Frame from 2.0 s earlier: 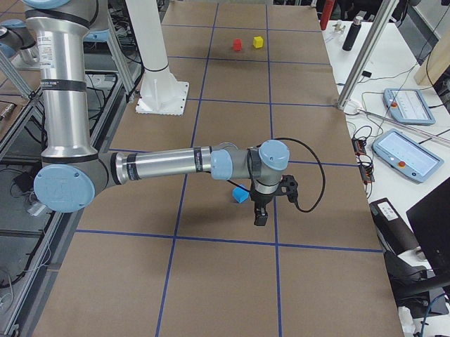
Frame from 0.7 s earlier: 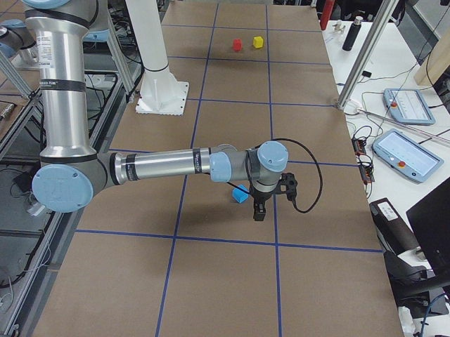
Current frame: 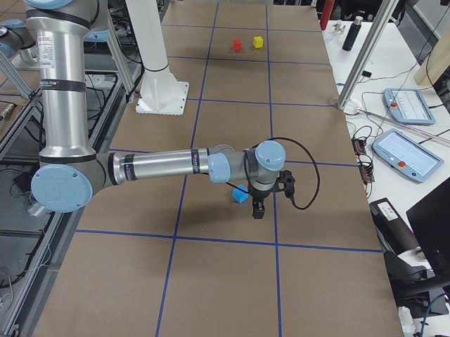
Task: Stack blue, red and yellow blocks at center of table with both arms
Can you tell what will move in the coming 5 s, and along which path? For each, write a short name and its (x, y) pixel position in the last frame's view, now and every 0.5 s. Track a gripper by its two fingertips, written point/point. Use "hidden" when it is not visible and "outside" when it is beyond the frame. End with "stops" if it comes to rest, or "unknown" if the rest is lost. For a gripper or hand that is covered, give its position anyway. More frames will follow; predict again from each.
blue block: (240, 194) (240, 194) (240, 194) (240, 194) (240, 194) (240, 194) (240, 194) (242, 192) (244, 189) (246, 183) (250, 150)
robot's right gripper: (252, 192)/(255, 215) (245, 191)/(249, 212) (241, 181)/(244, 200) (239, 181)/(237, 200) (244, 182)/(236, 198) (245, 185)/(235, 200) (246, 184)/(234, 198) (246, 186)/(233, 199) (246, 187)/(236, 198) (247, 181)/(240, 188) (254, 151)/(249, 159)

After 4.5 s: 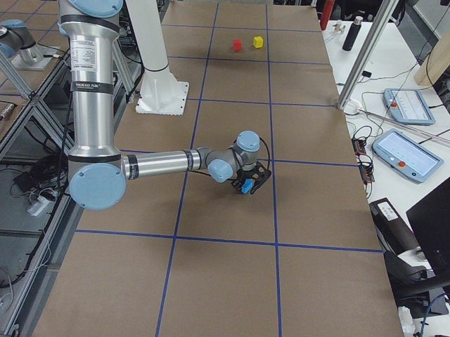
blue block: (246, 185) (250, 152) (254, 119) (254, 100) (251, 93) (251, 96) stops
robot's right gripper: (247, 182)/(240, 189) (254, 154)/(248, 162) (256, 115)/(253, 122) (254, 94)/(252, 100) (250, 93)/(248, 99) (250, 96)/(249, 102) stops

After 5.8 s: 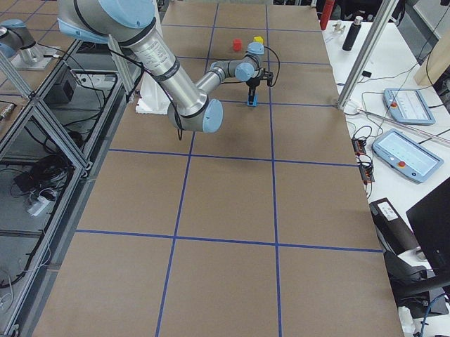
red block: (237, 45) (237, 45) (237, 45) (237, 45) (237, 45) (237, 45) (237, 45) (237, 45) (237, 45) (239, 48) (245, 55)
robot's left gripper: outside outside outside outside outside/(248, 3) (247, 13)/(247, 19) (241, 30)/(241, 37) (237, 36)/(237, 44) (237, 40)/(237, 47) (237, 43)/(237, 47) (244, 47)/(245, 51)
robot's right gripper: (251, 98)/(251, 104) (251, 99)/(251, 104) (251, 99)/(251, 104) (251, 96)/(251, 105) (254, 91)/(253, 102) (254, 100)/(252, 113) (251, 117)/(249, 130) (250, 123)/(247, 136) (250, 124)/(247, 137) (251, 124)/(248, 138) (255, 135)/(251, 150)

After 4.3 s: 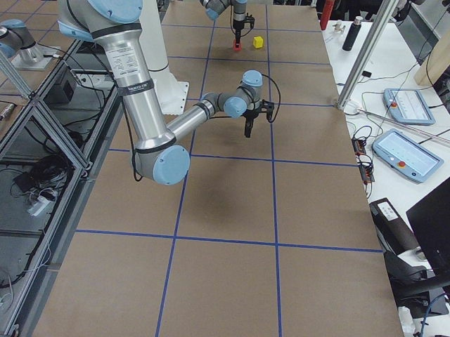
red block: (237, 46) (243, 53) (249, 60) (254, 73) (256, 83) (255, 88) (254, 91) stops
robot's left gripper: (237, 42)/(237, 47) (240, 44)/(241, 48) (248, 56)/(249, 61) (256, 71)/(256, 76) (256, 83)/(255, 89) (254, 87)/(254, 93) stops
robot's right gripper: (251, 123)/(248, 137) (254, 131)/(249, 145) (259, 144)/(254, 159) (264, 152)/(257, 167) stops

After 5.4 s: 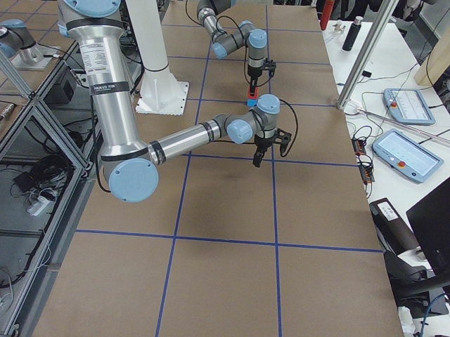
robot's left gripper: (254, 89)/(252, 96) (254, 90)/(252, 96) (254, 90)/(252, 96) (254, 90)/(252, 96) (253, 90)/(252, 96) (254, 87)/(252, 97) (257, 82)/(255, 92) (259, 61)/(256, 70) (257, 40)/(256, 48) (250, 29)/(251, 37) (252, 34)/(255, 41)

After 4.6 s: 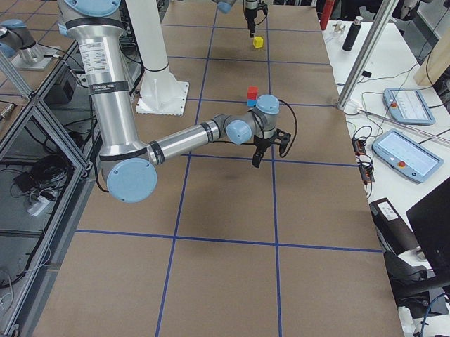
yellow block: (258, 42) (258, 42) (258, 42) (259, 42) (263, 43) (266, 45) (262, 58) (259, 71) (257, 76) (256, 81) (255, 84)
robot's left gripper: (249, 30)/(251, 37) (253, 35)/(257, 42) (254, 37)/(258, 44) (254, 38)/(258, 44) (255, 41)/(258, 45) (264, 42)/(267, 45) (262, 61)/(262, 66) (258, 69)/(257, 74) (258, 77)/(258, 83) (255, 80)/(254, 86) (253, 81)/(253, 87)

